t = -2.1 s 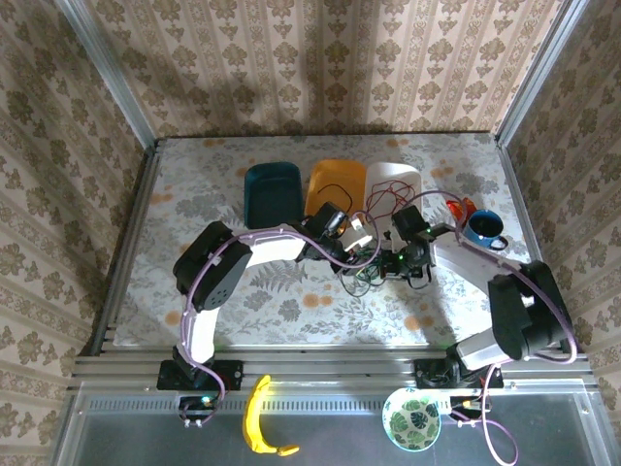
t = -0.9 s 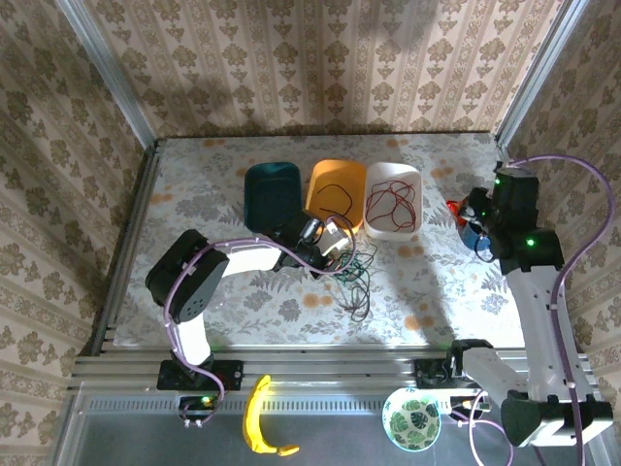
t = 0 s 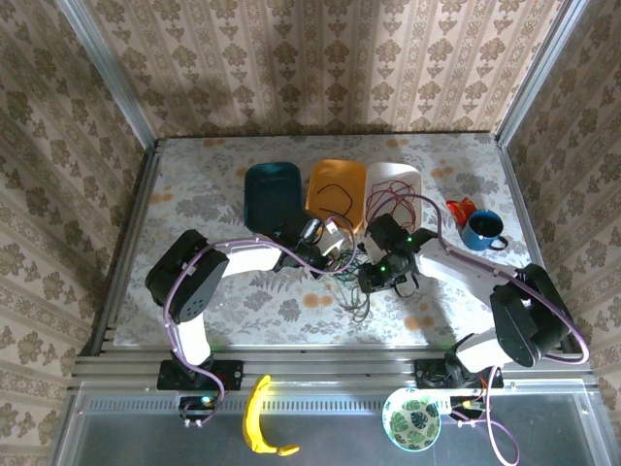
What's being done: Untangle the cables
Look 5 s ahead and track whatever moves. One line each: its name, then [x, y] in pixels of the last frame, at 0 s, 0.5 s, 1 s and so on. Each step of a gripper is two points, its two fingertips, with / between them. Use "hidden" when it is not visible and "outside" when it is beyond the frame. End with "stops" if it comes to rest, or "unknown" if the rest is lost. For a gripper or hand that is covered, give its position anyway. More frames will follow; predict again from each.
black cable: [355, 289] [388, 260] hidden hidden hidden [372, 213] [359, 233] [351, 248] [377, 230] [409, 231] [454, 250]
black cable: [354, 277] [370, 257] hidden hidden hidden [363, 218] [353, 239] [347, 255] [355, 244] [374, 243] [338, 246]
black cable: [349, 268] [358, 258] hidden hidden hidden [354, 223] [344, 246] [336, 265] [338, 254] [336, 249] [311, 244]
green cable: [349, 266] [357, 255] hidden hidden hidden [355, 221] [346, 241] [341, 257] [355, 248] [363, 243] [310, 243]
green cable: [351, 268] [359, 257] hidden hidden hidden [357, 223] [348, 243] [343, 259] [358, 250] [366, 245] [314, 246]
robot's left gripper: [336, 264]/[336, 264] [343, 259]/[343, 259] [357, 244]/[357, 245] [325, 270]/[326, 270] [322, 270]/[323, 271] [307, 243]/[325, 263] [319, 248]/[333, 266] [328, 259]/[331, 263] [322, 255]/[322, 255] [310, 255]/[311, 255] [278, 250]/[279, 250]
robot's right gripper: [364, 288]/[369, 287] [415, 237]/[416, 237] [452, 219]/[453, 219] [524, 185]/[525, 185] [481, 164]/[482, 164] [355, 202]/[356, 202] [344, 217]/[345, 217] [348, 218]/[348, 217] [419, 201]/[420, 201] [474, 215]/[474, 216] [495, 231]/[496, 232]

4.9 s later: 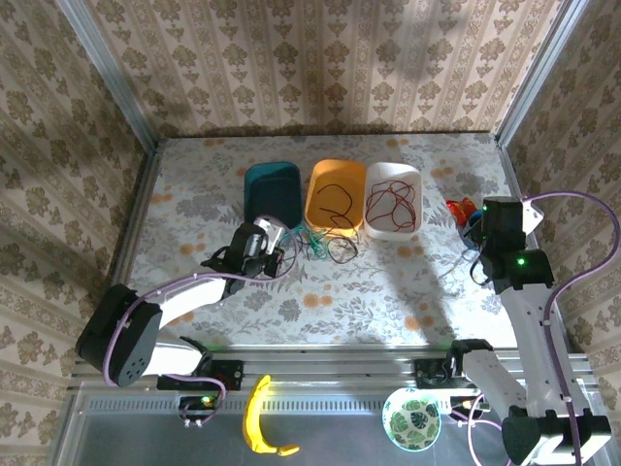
black cable: [460, 259] [418, 190] [378, 189] [336, 205] [336, 203] stops
black cable: [337, 246] [347, 250] [349, 251] [349, 251] [349, 251] [349, 251] [349, 251] [362, 245] [408, 201] [500, 146] [380, 159]
black cable: [309, 243] [325, 251] [325, 251] [321, 249] [321, 249] [321, 249] [321, 249] [319, 249] [329, 248] stops
green cable: [307, 242] [329, 250] [331, 250] [327, 248] stops
green cable: [311, 245] [332, 252] stops
robot's left gripper: [279, 250]/[280, 250] [305, 264]/[305, 264] [299, 254]/[300, 254] stops
robot's right gripper: [493, 230]/[494, 231] [458, 177]/[459, 177] [363, 144]/[364, 145] [349, 176]/[350, 176] [353, 183]/[373, 184] [357, 249]/[374, 246] [361, 263]/[373, 261] [391, 250]/[392, 250] [475, 193]/[476, 193] [513, 146]/[514, 147] [401, 146]/[402, 146]

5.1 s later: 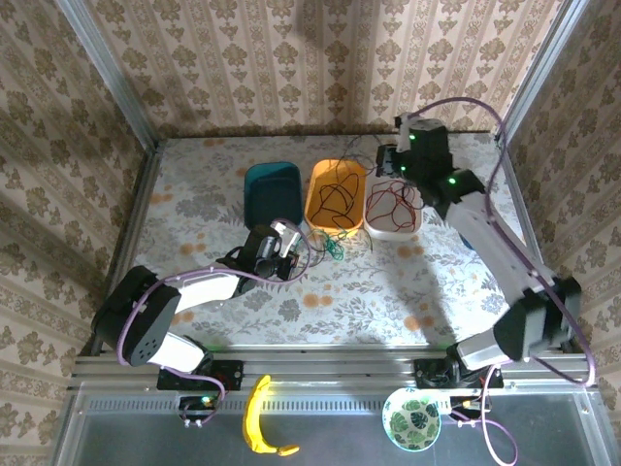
black cable: [356, 162] [341, 189] [340, 196] stops
black cable: [328, 248] [328, 248] [328, 248] [328, 249] [329, 254] [331, 256] [334, 259] [334, 259] [333, 259] [321, 240] [310, 202]
green cable: [328, 246] [328, 246] [328, 246] [331, 247] [337, 253] [341, 263] [345, 273] [345, 273] [350, 272] [358, 274] [366, 275]
green cable: [333, 249] [333, 249] [333, 249] [335, 250] [340, 256] [344, 265] [348, 275] [348, 275] [353, 274] [360, 276] [367, 277]
robot's left gripper: [295, 255]/[296, 255] [295, 255]/[296, 255] [295, 255]/[296, 256] [298, 257]/[299, 258] [308, 266]/[308, 266] [303, 267]/[303, 267] [298, 268]/[303, 272] [305, 250]/[319, 263] [316, 250]/[325, 256] [309, 231]/[309, 231] [287, 162]/[288, 163]
robot's right gripper: [382, 151]/[383, 151] [352, 191]/[353, 191] [344, 189]/[359, 188] [348, 229]/[364, 227] [327, 247]/[343, 244] [342, 261]/[344, 260] [353, 262]/[355, 262] [354, 261]/[355, 261] [357, 261]/[359, 261] [365, 264]/[366, 264] [372, 267]/[374, 267]

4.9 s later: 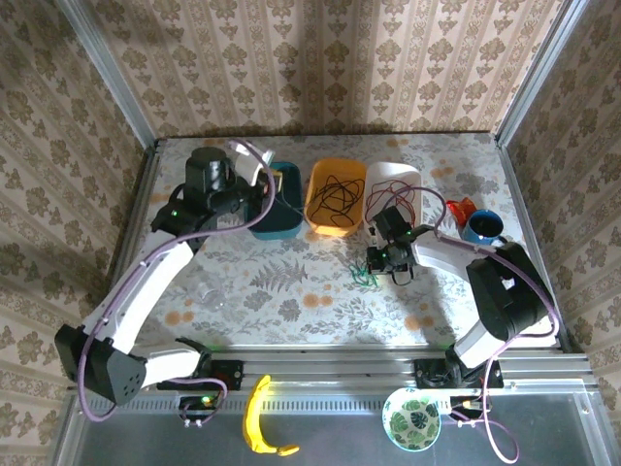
black cable: [307, 211] [321, 169] [332, 148] [336, 196] stops
green cable: [365, 275] [368, 273] [370, 271] [371, 269] [372, 265] [371, 255] [367, 249] [363, 243] [358, 237] [345, 232] [322, 233]
green cable: [366, 277] [369, 277] [371, 277] [372, 277] [373, 273] [372, 261] [369, 255] [366, 248] [367, 244] [384, 251] [397, 272]
robot's left gripper: [280, 176]/[281, 177] [306, 141]/[306, 141] [321, 120]/[322, 121] [325, 197]/[326, 197] [321, 179]/[343, 188] [327, 206]/[346, 219] [338, 212]/[353, 225] [351, 222]/[357, 227] [343, 217]/[343, 217] [301, 205]/[302, 206] [260, 190]/[260, 190]
robot's right gripper: [372, 268]/[374, 268] [374, 265]/[375, 265] [375, 266]/[376, 266] [376, 268]/[377, 268] [378, 265]/[379, 265] [378, 254]/[380, 254] [368, 248]/[369, 248] [364, 237]/[365, 237] [381, 234]/[382, 234] [401, 251]/[402, 252] [407, 270]/[408, 270]

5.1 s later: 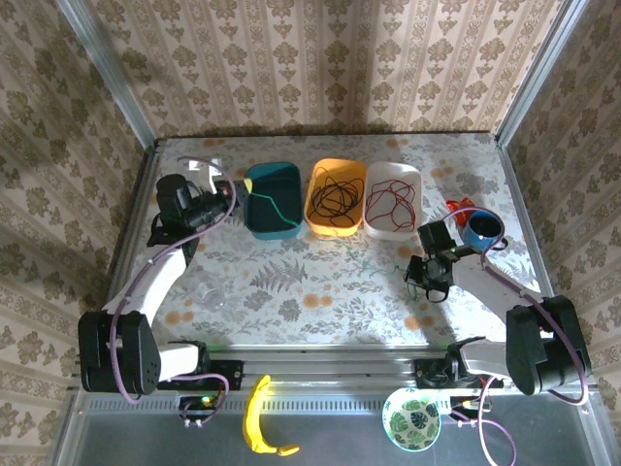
green cable: [317, 233] [317, 227] [314, 227] [310, 229] [306, 232] [304, 231] [306, 230] [307, 232] [310, 229] [306, 219] [280, 201]
green cable: [400, 277] [398, 276] [393, 276] [386, 276] [378, 277] stops
robot's left gripper: [250, 181]/[250, 181] [254, 175]/[255, 175] [201, 149]/[201, 149] [217, 146]/[218, 146] [241, 149]/[241, 149] [245, 148]/[245, 149] [250, 152]/[250, 153] [251, 153]/[251, 153] [272, 166]/[272, 167] [312, 208]/[312, 209] [265, 194]/[278, 194]
robot's right gripper: [414, 279]/[416, 280] [413, 279]/[415, 279] [424, 282]/[425, 282] [385, 256]/[403, 260] [337, 242]/[353, 238] [332, 245]/[343, 242] [333, 242]/[345, 238] [326, 253]/[337, 249] [331, 246]/[331, 246] [312, 209]/[313, 209] [287, 190]/[288, 190]

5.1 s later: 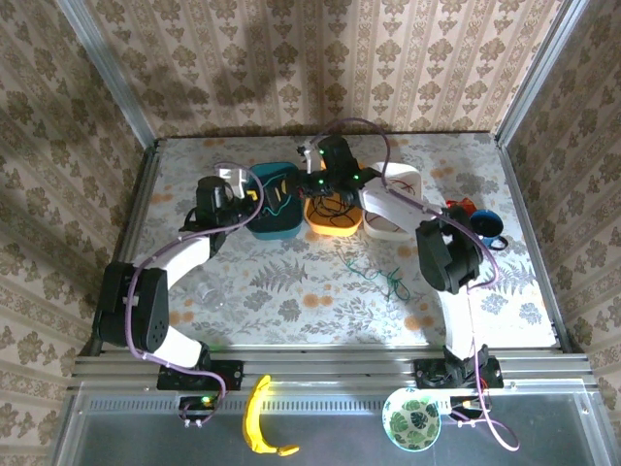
robot's left gripper: [258, 193]/[276, 192] [189, 177]/[216, 168] [194, 194]/[220, 185] [209, 179]/[231, 174] [224, 172]/[237, 170] [246, 161]/[247, 161] [298, 185]/[299, 185] [309, 213]/[310, 214] [281, 215]/[295, 217] [215, 195]/[238, 189] [175, 223]/[201, 207]
robot's right gripper: [283, 188]/[284, 188] [282, 186]/[282, 186] [288, 201]/[289, 201] [281, 193]/[281, 193] [282, 205]/[283, 205] [282, 207]/[282, 207] [292, 199]/[292, 199] [301, 178]/[302, 179] [302, 184]/[302, 185] [298, 175]/[298, 176] [292, 189]/[293, 189]

